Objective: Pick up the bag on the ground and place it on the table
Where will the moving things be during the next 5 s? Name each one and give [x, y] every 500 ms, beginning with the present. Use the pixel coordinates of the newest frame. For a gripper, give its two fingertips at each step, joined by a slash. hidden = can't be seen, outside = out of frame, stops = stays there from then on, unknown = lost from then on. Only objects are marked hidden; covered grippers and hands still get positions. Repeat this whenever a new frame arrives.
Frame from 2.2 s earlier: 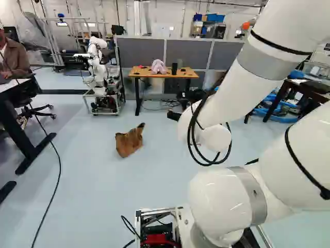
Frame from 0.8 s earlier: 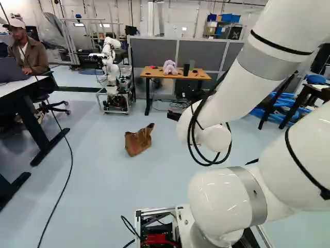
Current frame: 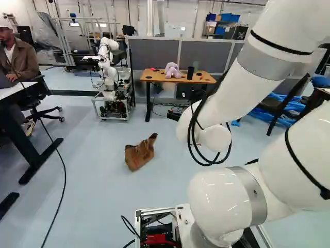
brown paper bag: [140, 153] [143, 165] [147, 176] [148, 180] stops
robot's right gripper: [171, 111]/[193, 110] [171, 111]/[193, 110] [171, 111]/[193, 110] [167, 109]/[189, 108] [162, 111]/[182, 109] [156, 120]/[176, 118] [152, 130]/[171, 126] [149, 141]/[168, 136] [147, 148]/[165, 142] [144, 149]/[162, 143] [145, 153]/[162, 147]

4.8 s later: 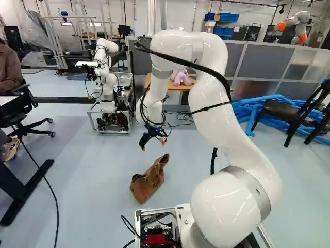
robot's right gripper: [145, 151]/[162, 145] [145, 155]/[162, 149] [145, 157]/[162, 153] [145, 159]/[163, 159] [145, 160]/[162, 164] [146, 162]/[161, 169] [147, 164]/[160, 172] [147, 167]/[160, 175] [147, 170]/[160, 178] [147, 172]/[160, 181] [150, 177]/[157, 181]

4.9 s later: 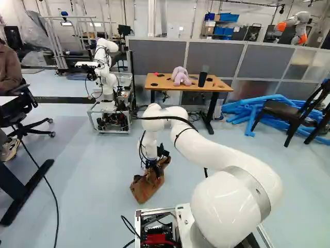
brown paper bag: [148, 181] [151, 184] [152, 182] [152, 179] [152, 177] [152, 174] [152, 171] [152, 168] [152, 167] [152, 166] [153, 163]
robot's right gripper: [149, 176]/[158, 181] [153, 179]/[154, 179] [153, 177]/[154, 178] [153, 175]/[154, 175] [153, 172]/[154, 172] [153, 169]/[154, 169] [153, 166]/[154, 167] [153, 163]/[154, 164] [153, 160]/[154, 160] [153, 157]/[154, 157] [153, 153]/[154, 153]

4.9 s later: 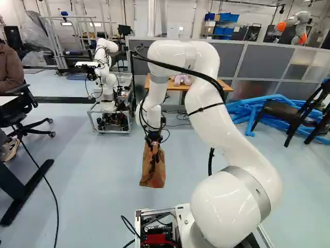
brown paper bag: [153, 163] [154, 160] [153, 156] [153, 151] [153, 145] [155, 140] [158, 135] [162, 133] [167, 131] [170, 128] [172, 122]
robot's right gripper: [153, 154]/[154, 154] [153, 150]/[154, 150] [153, 146]/[154, 146] [153, 142]/[154, 142] [153, 136]/[154, 136] [155, 131]/[155, 131] [157, 126]/[158, 126] [161, 123]/[161, 123] [165, 121]/[165, 121] [168, 118]/[169, 118] [169, 112]/[170, 112]

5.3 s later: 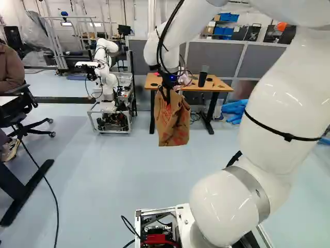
brown paper bag: [172, 118] [174, 113] [177, 110] [181, 106] [185, 101] [188, 94] [190, 88] stops
robot's right gripper: [170, 108]/[170, 108] [171, 103]/[172, 103] [175, 100]/[175, 100] [178, 96]/[179, 96] [180, 91]/[181, 91] [184, 85]/[184, 85] [184, 77]/[185, 77] stops

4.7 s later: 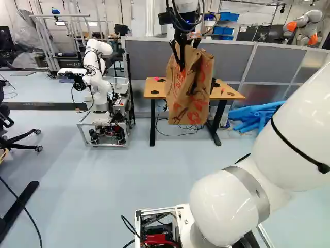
brown paper bag: [189, 86] [190, 86] [189, 86] [189, 86] [189, 86] [188, 86] [186, 85] [181, 86] [174, 89] [168, 93] [164, 96]
robot's right gripper: [184, 76]/[185, 76] [184, 76]/[185, 76] [184, 76]/[185, 76] [184, 76]/[185, 76] [184, 76]/[185, 76] [183, 76]/[184, 76] [182, 75]/[183, 75] [178, 76]/[178, 76] [171, 81]/[172, 80] [165, 84]/[166, 84] [162, 87]/[163, 87]

